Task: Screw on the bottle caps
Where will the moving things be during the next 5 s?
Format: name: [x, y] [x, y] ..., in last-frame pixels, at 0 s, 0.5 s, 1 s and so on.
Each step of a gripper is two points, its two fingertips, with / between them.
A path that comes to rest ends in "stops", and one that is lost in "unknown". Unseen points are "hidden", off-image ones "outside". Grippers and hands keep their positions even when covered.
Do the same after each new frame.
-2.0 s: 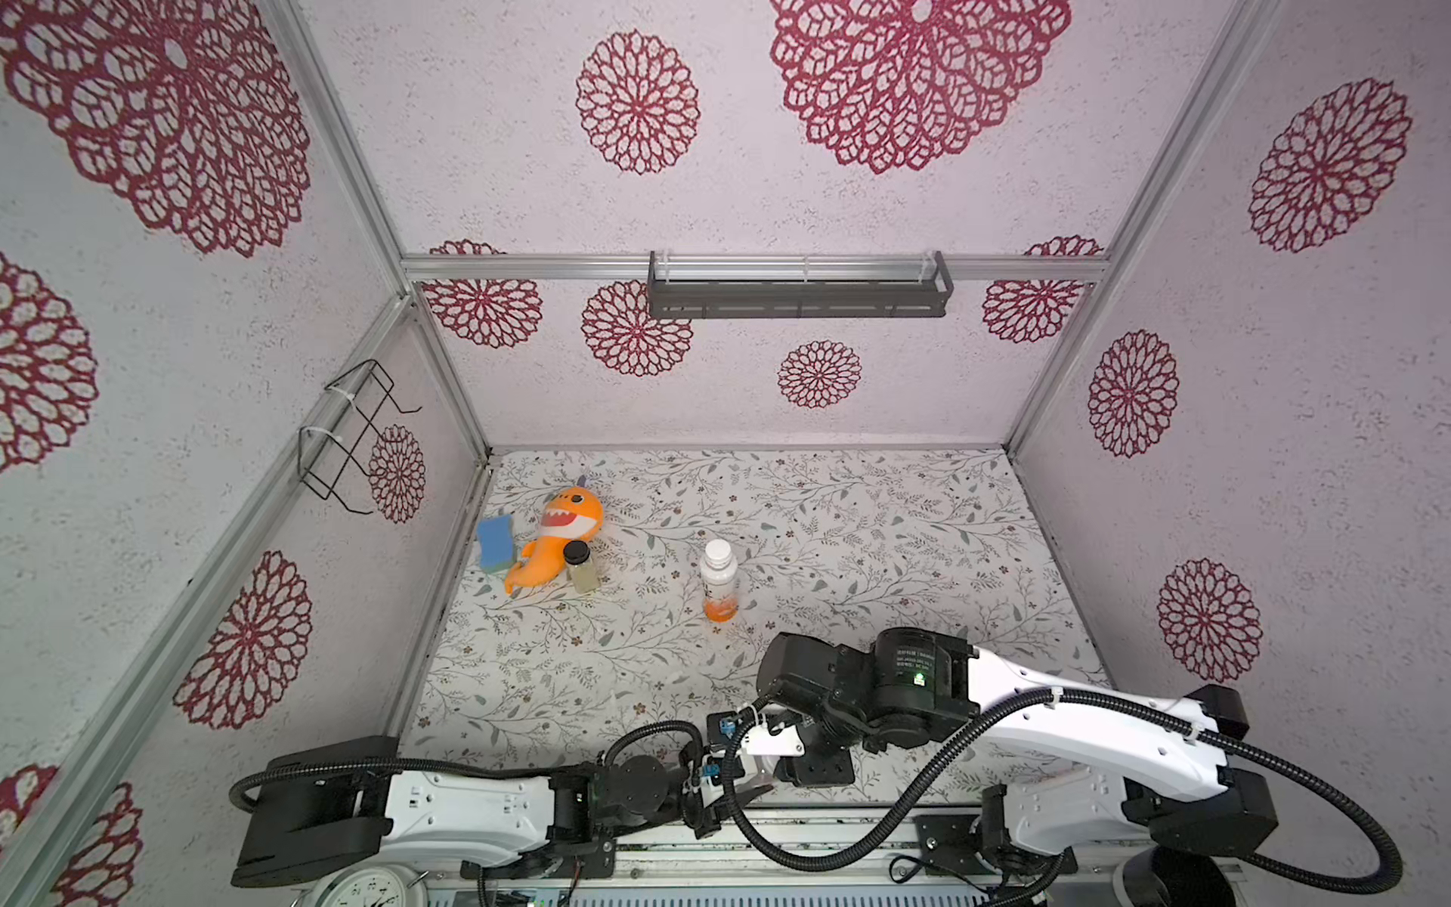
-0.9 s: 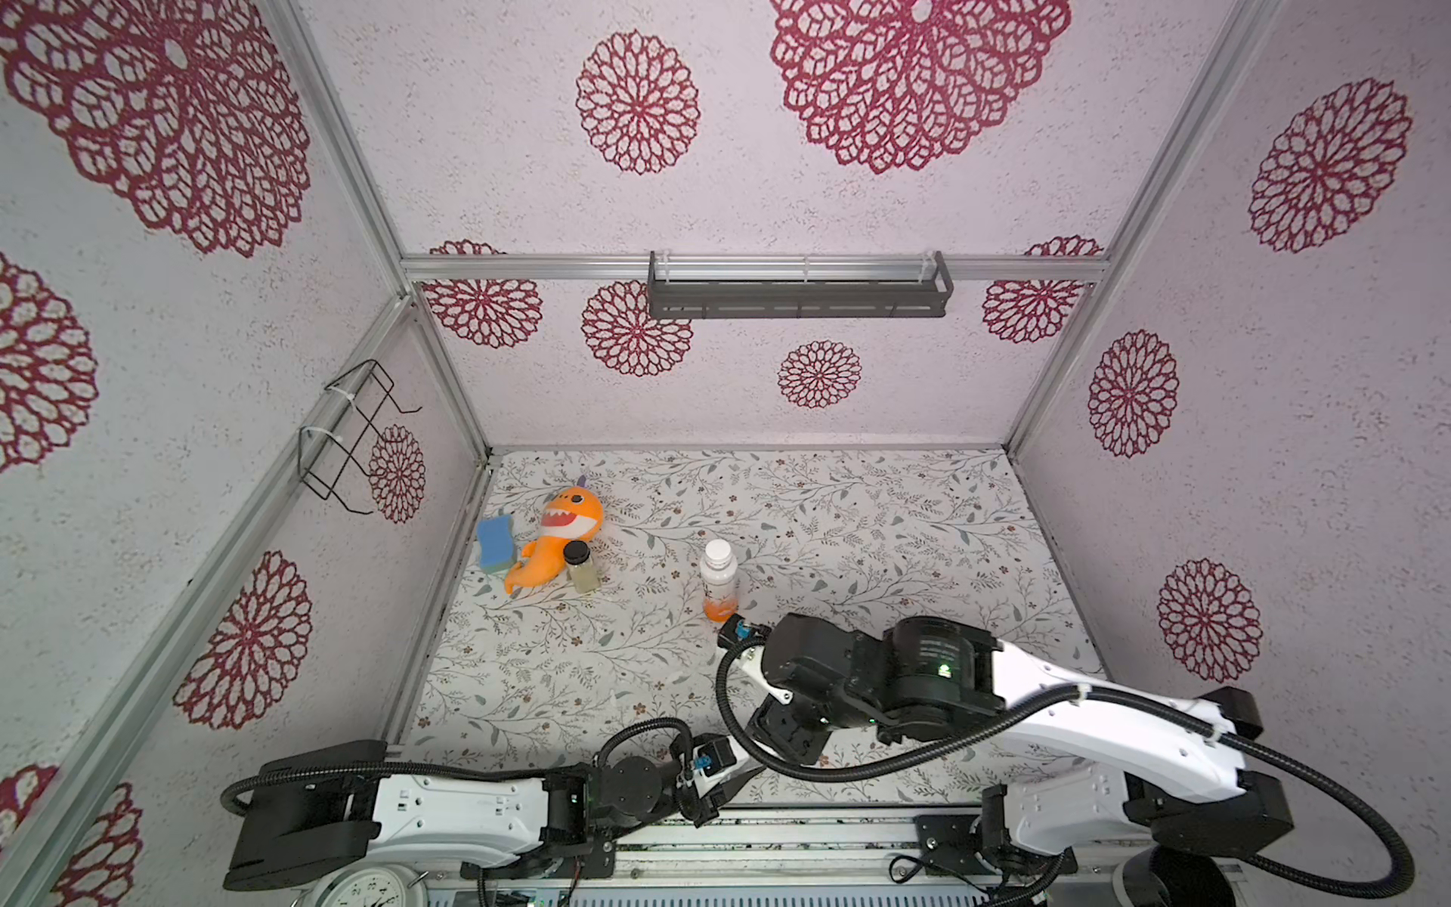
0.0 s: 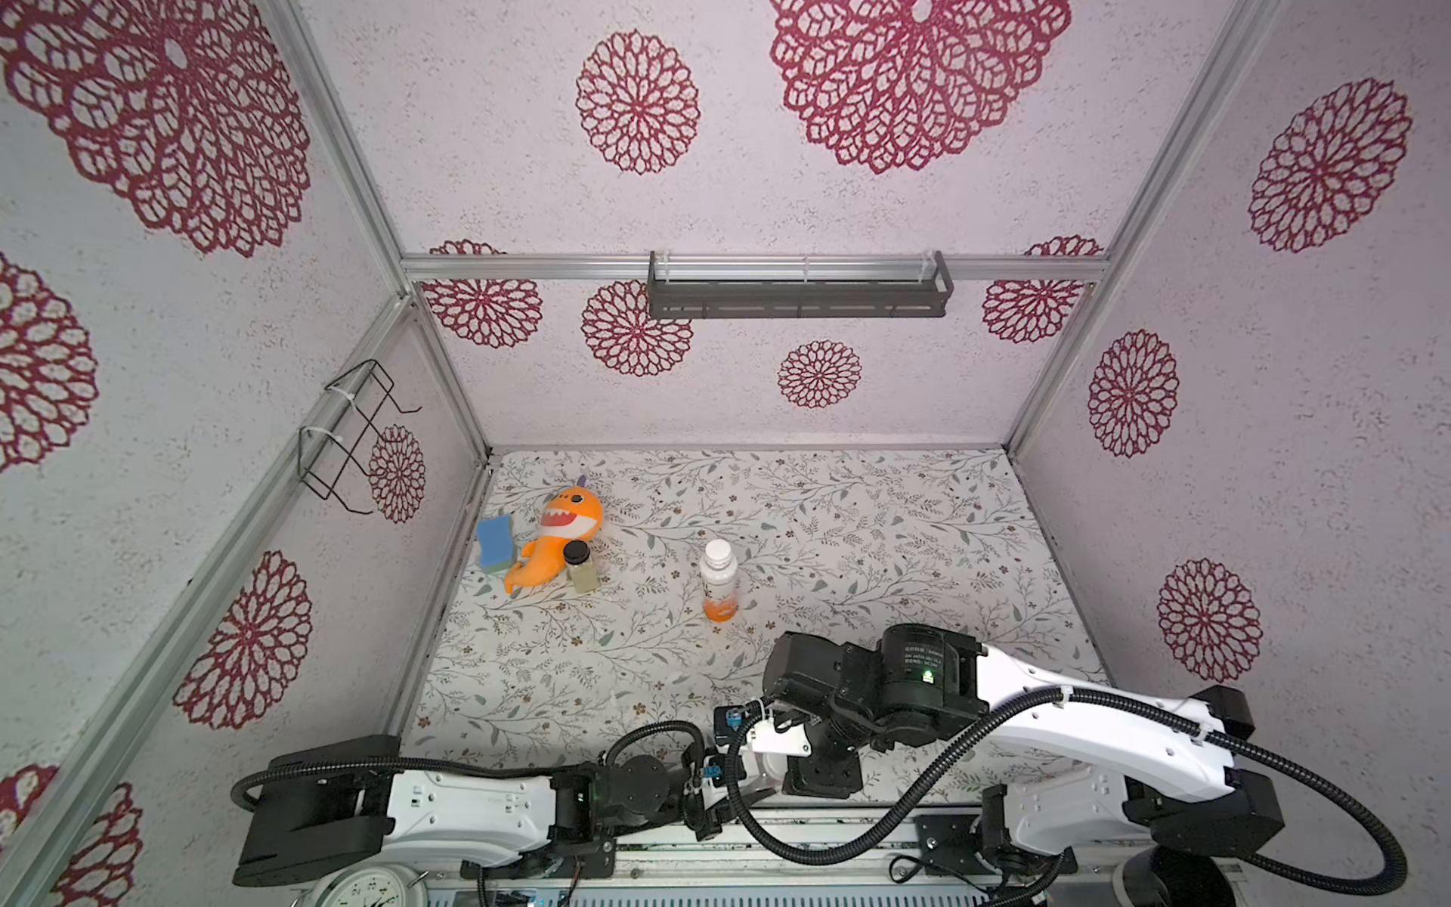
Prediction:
robot's right gripper: [788, 791]/[784, 739] [783, 777]/[781, 743] [771, 768]/[777, 737] [763, 761]/[777, 736] [779, 756]/[790, 711] [780, 794]/[777, 745] [790, 799]/[786, 756] [784, 791]/[781, 756] [776, 787]/[780, 754] [767, 778]/[777, 748] [765, 774]/[775, 744]

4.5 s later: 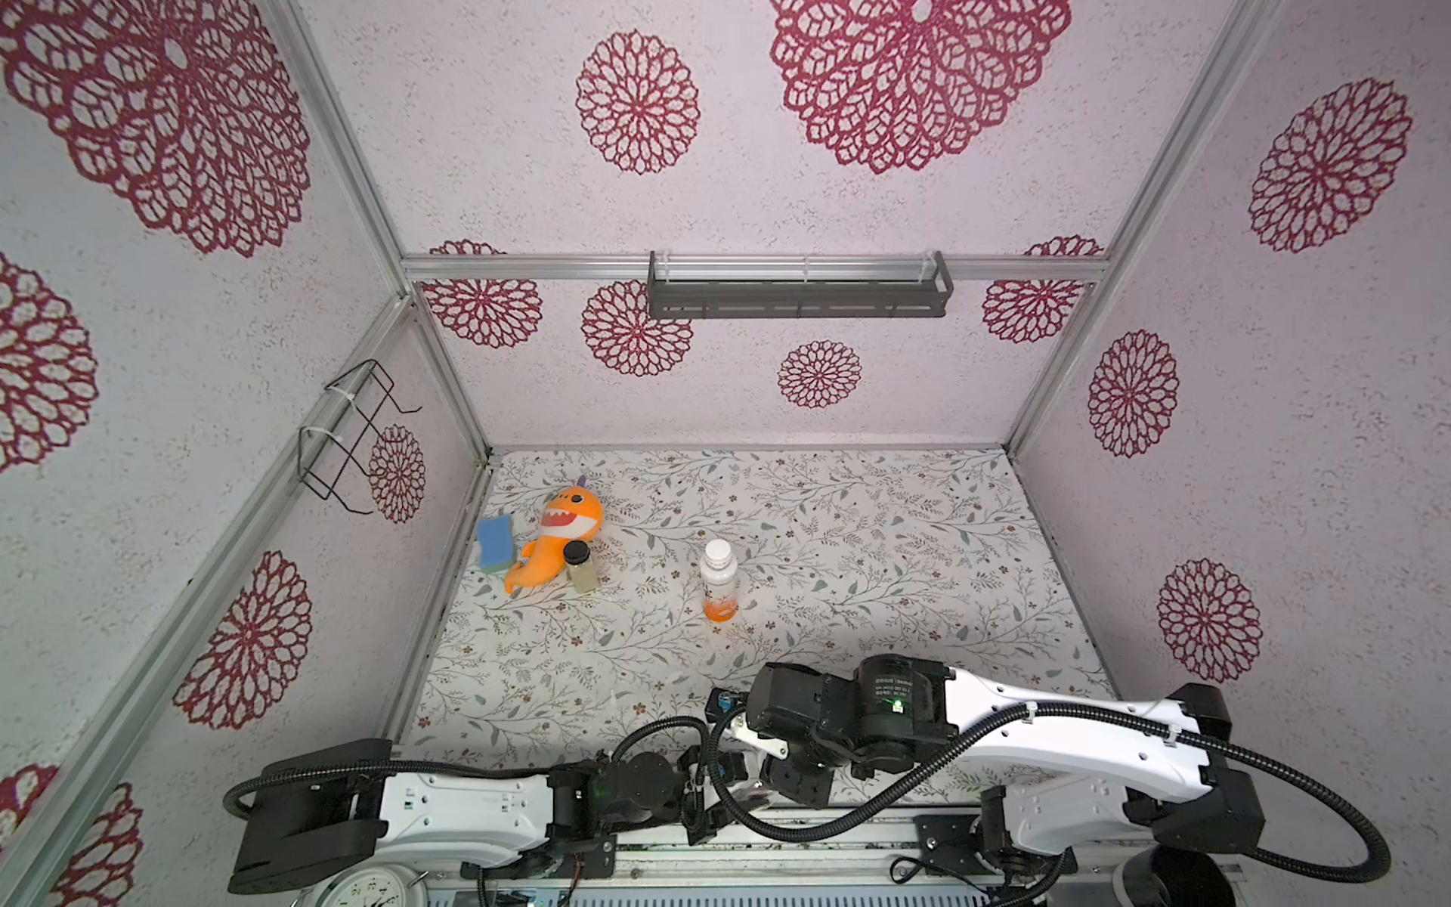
small clear bottle with white cap: [750, 778] [748, 768] [746, 757] hidden [816, 602] [816, 592] stops
robot's left gripper: [760, 773]/[766, 803] [759, 765]/[768, 802] [755, 732]/[777, 805] [721, 687]/[763, 744] [698, 669]/[748, 715] [696, 670]/[746, 715] [698, 671]/[747, 717] [699, 670]/[748, 716] [699, 670]/[748, 716] [671, 627]/[732, 654] [563, 579]/[631, 571]
robot's right gripper: [767, 778]/[777, 748] [765, 774]/[775, 744] [769, 748]/[781, 720] [817, 636]/[834, 617] [810, 582]/[827, 567] [815, 582]/[832, 568] [814, 582]/[834, 566] [813, 583]/[837, 564] [814, 572]/[846, 547] [862, 546]/[924, 517] [953, 570]/[1020, 584]

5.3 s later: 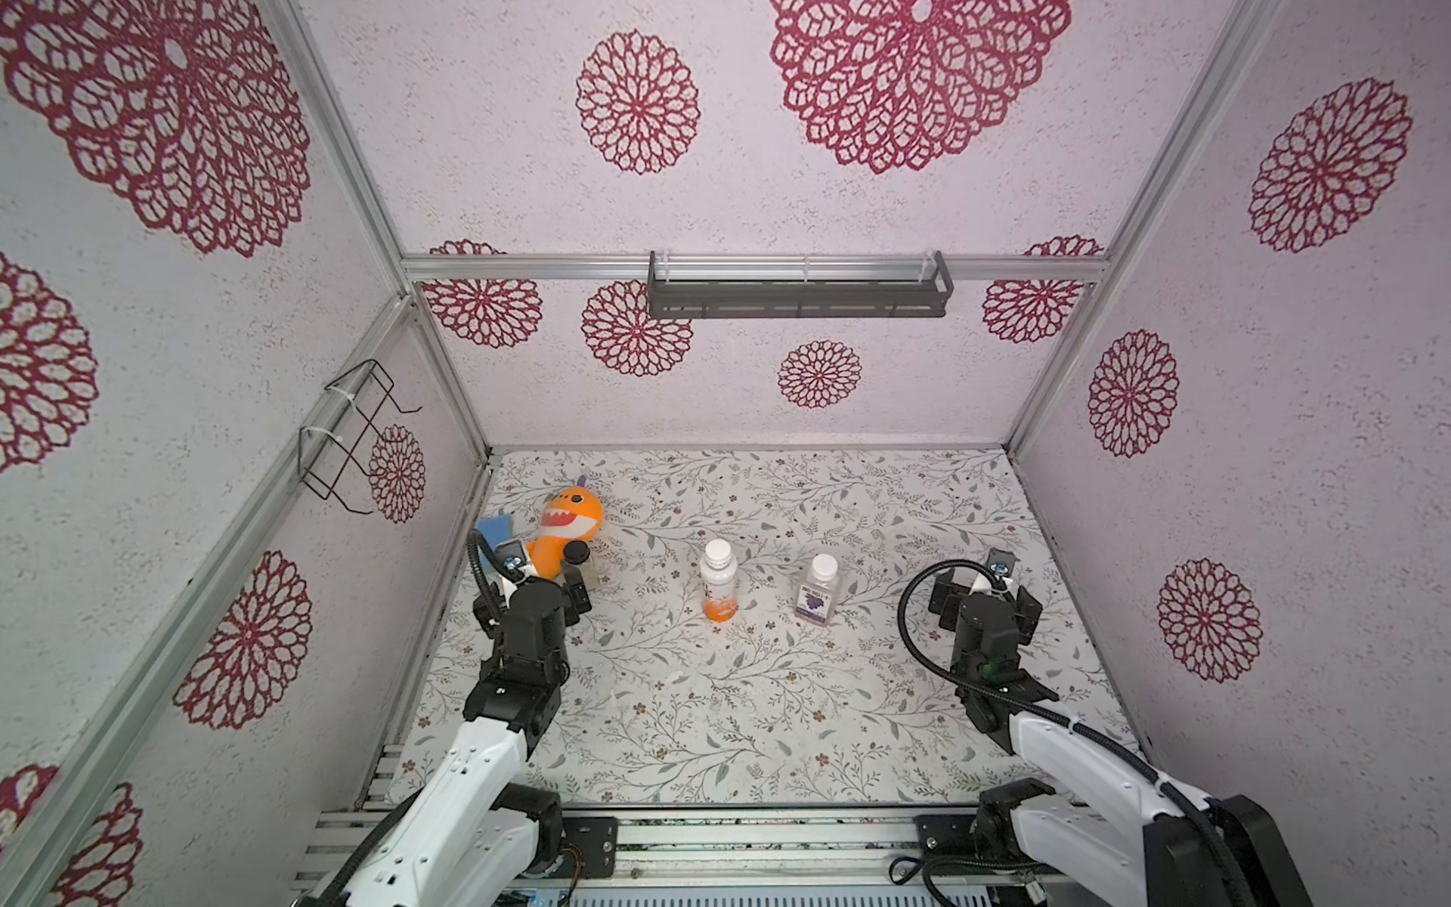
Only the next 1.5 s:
robot's left gripper: [499, 585]/[561, 564] [509, 578]/[569, 565] [528, 565]/[586, 559] [525, 558]/[582, 552]

